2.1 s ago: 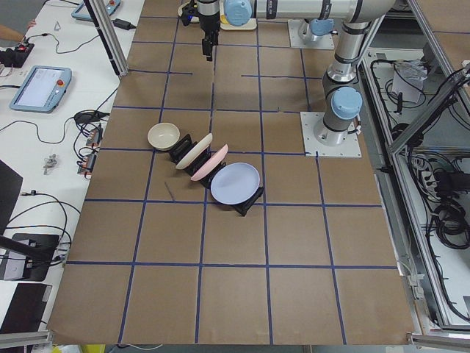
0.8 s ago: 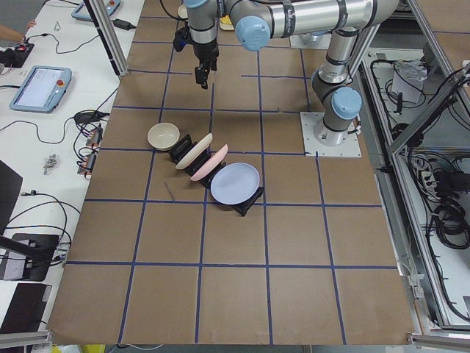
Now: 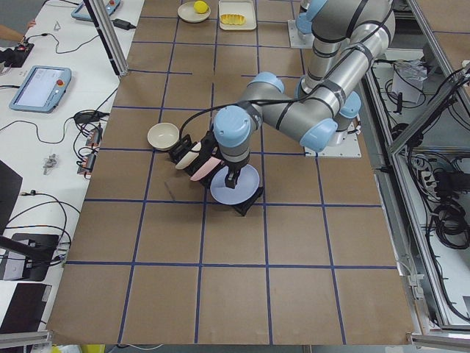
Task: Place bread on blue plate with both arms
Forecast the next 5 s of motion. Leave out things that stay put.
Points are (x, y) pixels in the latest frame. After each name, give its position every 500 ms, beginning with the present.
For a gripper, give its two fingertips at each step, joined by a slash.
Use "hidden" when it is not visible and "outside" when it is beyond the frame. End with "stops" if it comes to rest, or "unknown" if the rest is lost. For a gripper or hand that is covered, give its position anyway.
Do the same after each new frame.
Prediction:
blue plate: (235, 183) (235, 183) (235, 183) (235, 183) (235, 183) (235, 183) (235, 183) (236, 183) (242, 178) (257, 162) (255, 132)
yellow bread: (233, 19) (233, 19) (233, 19) (233, 19) (233, 19) (233, 19) (233, 19) (233, 19) (233, 15) (233, 6) hidden
left gripper: (229, 187)/(234, 183) (215, 210)/(220, 206) (212, 215)/(218, 208) (210, 217)/(216, 209) (212, 218)/(217, 209) (214, 219)/(220, 209) (216, 219)/(222, 210) (216, 219)/(221, 212) (221, 215)/(225, 209) (235, 198)/(238, 193) (235, 166)/(237, 161)

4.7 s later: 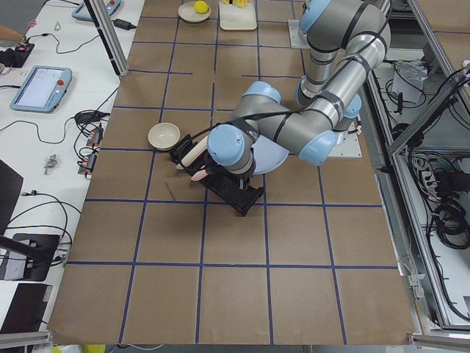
blue plate: (265, 154) (247, 115) (229, 77) (222, 56) (224, 55) (226, 63) (228, 72) (229, 79) stops
yellow bread: (234, 1) hidden hidden hidden (231, 7) (229, 12) (226, 18) (225, 27) (227, 44) (229, 60) (230, 70)
left gripper: (242, 188)/(245, 183) (230, 147)/(231, 144) (219, 106)/(218, 104) (217, 83)/(214, 81) (224, 76)/(222, 75) (226, 79)/(224, 78) (227, 85)/(225, 83) (227, 85)/(224, 83) (224, 77)/(221, 73) (222, 68)/(217, 63) (218, 63)/(214, 57)
right gripper: (231, 4)/(231, 0) outside outside outside (229, 11)/(229, 7) (227, 16)/(227, 11) (225, 22)/(225, 17) (224, 31)/(224, 26) (226, 47)/(226, 42) (228, 63)/(228, 58) (229, 72)/(228, 68)

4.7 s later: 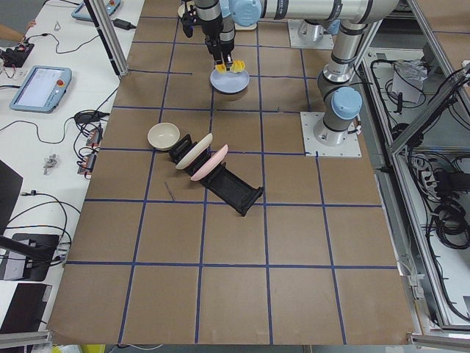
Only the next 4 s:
yellow bread: (230, 67) (230, 73) (229, 78) stops
left gripper: (220, 65)/(216, 59) (217, 61)/(212, 55) (213, 57)/(209, 52) (210, 53)/(206, 46) (220, 56)/(217, 51) (229, 60)/(226, 56) (232, 63)/(230, 59) (232, 65)/(230, 60) (229, 65)/(228, 61)

